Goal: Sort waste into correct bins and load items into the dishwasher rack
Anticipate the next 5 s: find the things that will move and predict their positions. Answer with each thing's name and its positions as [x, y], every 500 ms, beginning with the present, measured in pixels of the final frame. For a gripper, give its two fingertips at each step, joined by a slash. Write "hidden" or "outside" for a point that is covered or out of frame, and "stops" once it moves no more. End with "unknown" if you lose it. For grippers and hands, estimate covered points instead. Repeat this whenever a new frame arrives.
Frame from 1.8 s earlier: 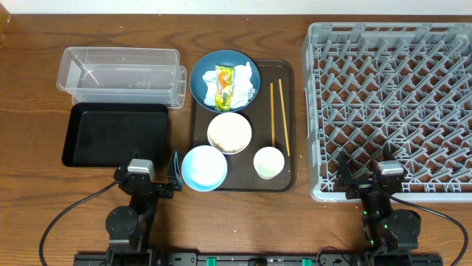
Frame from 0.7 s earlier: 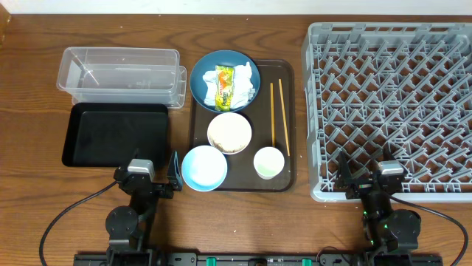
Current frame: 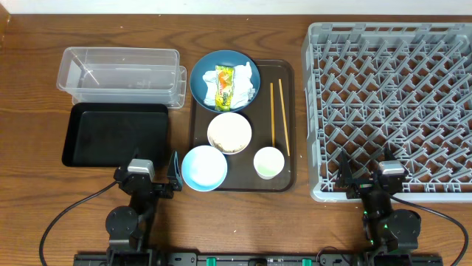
yellow snack wrapper: [224, 88] [224, 88] [224, 88] [224, 88] [224, 88] [224, 88] [224, 89] [216, 85] [168, 65] [133, 80] [138, 81]
crumpled white napkin: [230, 86] [230, 86] [230, 86] [230, 86] [230, 86] [230, 86] [230, 86] [221, 79] [177, 50] [144, 78] [145, 83]
robot's left gripper: [136, 150]/[172, 152] [138, 149]/[174, 153] [135, 120]/[174, 126] [170, 57]/[206, 68] [211, 64]/[239, 76] [208, 72]/[235, 81] [218, 80]/[238, 87] [224, 81]/[225, 81] [147, 46]/[148, 46] [117, 70]/[138, 67] [125, 64]/[148, 61]
robot's right gripper: [343, 152]/[383, 149] [348, 146]/[391, 143] [360, 121]/[409, 117] [355, 89]/[401, 86] [343, 95]/[385, 92] [342, 100]/[383, 97] stops

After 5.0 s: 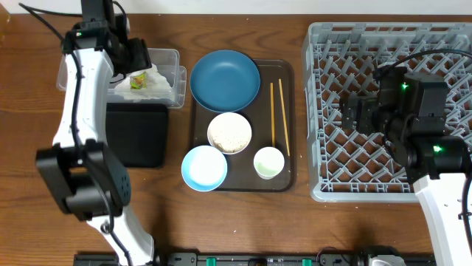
pale green cup: [268, 163] [268, 163] [268, 163] [268, 163] [267, 148] [266, 133] [264, 111] [263, 96] [273, 92] [300, 82] [327, 72]
robot's left gripper: [125, 64]/[148, 61] [181, 93]/[205, 94] [241, 130]/[264, 136] [248, 152]/[264, 156] [254, 159]/[258, 161] [252, 142]/[252, 142] [243, 108]/[243, 107] [248, 102]/[248, 102] [248, 102]/[248, 102] [247, 103]/[249, 101] [232, 107]/[237, 106]
robot's right gripper: [341, 100]/[381, 98] [340, 103]/[380, 100] [339, 103]/[380, 101] [339, 105]/[379, 103] [338, 105]/[378, 103] [320, 106]/[354, 100] [289, 99]/[302, 87] [269, 112]/[271, 93] [268, 109]/[267, 97] [305, 74]/[308, 66] [332, 76]/[344, 79]

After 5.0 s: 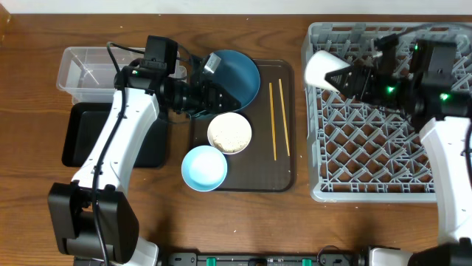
pale green cup: [327, 72] [344, 123] [342, 146] [339, 150] [337, 154] stops
pale pink bowl: [229, 133] [229, 133] [229, 133] [229, 133] [229, 133] [229, 133] [229, 133] [229, 133] [229, 132] [222, 130] [184, 127]
leftover rice: [229, 138] [229, 138] [229, 138] [229, 138] [229, 138] [229, 138] [229, 138] [229, 138] [229, 137] [222, 135] [183, 133]
robot's left gripper: [232, 107]/[237, 106] [214, 111]/[221, 110] [212, 111]/[220, 110] [212, 111]/[220, 110] [211, 110]/[221, 109] [237, 124]/[250, 129] [243, 130]/[254, 137] [245, 128]/[256, 135] [248, 134]/[252, 136] [252, 136]/[253, 137] [229, 119]/[230, 119]
robot's right gripper: [332, 76]/[344, 79] [343, 125]/[363, 127] [339, 144]/[358, 145] [329, 146]/[359, 149] [312, 94]/[343, 94] [321, 88]/[357, 90] [332, 92]/[370, 96] stops

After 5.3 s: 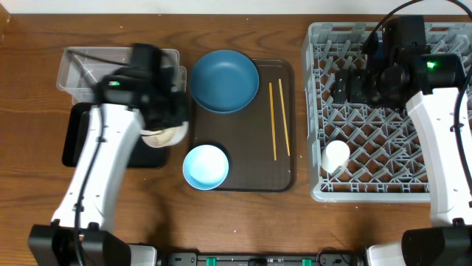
pale pink bowl: [164, 126] [145, 132] [136, 120] [129, 118] [131, 119] [137, 117] [179, 117] [233, 133] [248, 145] stops
leftover rice: [162, 132] [140, 141] [135, 143] [131, 143] [129, 143] [129, 142] [129, 141] [129, 141] [129, 141] [129, 141] hidden
robot's left gripper: [179, 117]/[180, 117] [150, 121]/[150, 120] [132, 109]/[132, 109] [119, 107]/[119, 107] [120, 108]/[119, 107] [126, 107]/[126, 106] [191, 107]/[191, 107] [255, 141]/[256, 141] [262, 149]/[266, 152] [235, 132]/[245, 136] [163, 119]/[182, 117]
robot's right gripper: [332, 91]/[370, 95] [332, 90]/[370, 94] [332, 90]/[370, 94] [332, 90]/[370, 94] [332, 91]/[370, 95] [332, 92]/[370, 96] [332, 92]/[370, 95] [332, 91]/[370, 95] [332, 91]/[370, 95] [314, 69]/[349, 72] [262, 68]/[288, 71]

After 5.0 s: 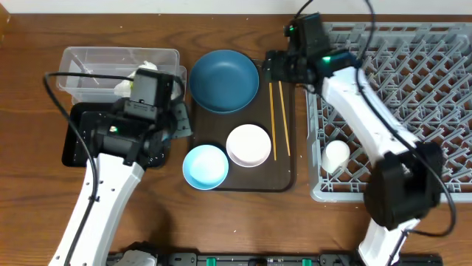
dark blue plate: [224, 81] [227, 83] [229, 89] [242, 77] [300, 53] [391, 42] [442, 42] [444, 50] [438, 53] [432, 56] [432, 60]
robot's left gripper: [165, 119]/[183, 117] [159, 120]/[179, 117] [159, 120]/[180, 118] [153, 121]/[185, 117] stops
robot's right gripper: [263, 67]/[289, 70] [254, 88]/[272, 90] [258, 95]/[261, 95] [268, 83]/[268, 83] [344, 30]/[344, 30] [450, 31]/[450, 31] outside outside [460, 32]/[460, 32] [446, 34]/[446, 34] [454, 25]/[454, 25]

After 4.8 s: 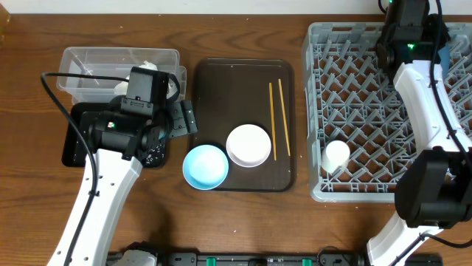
pale pink bowl: [249, 146] [249, 146] [249, 146] [249, 146] [249, 146] [249, 146] [249, 146] [247, 146] [257, 135] [313, 76] [361, 35]
dark blue plate: [429, 58] [436, 62] [440, 68] [435, 78] hidden hidden [431, 69] stops
robot's right gripper: [446, 34]/[447, 33] [462, 19]/[462, 19] outside [466, 47]/outside [426, 49]/[468, 27] [396, 29]/[445, 12] [288, 73]/[308, 66] [257, 130]/[268, 127] [263, 136]/[263, 136] [298, 94]/[298, 94] [397, 31]/[397, 31]

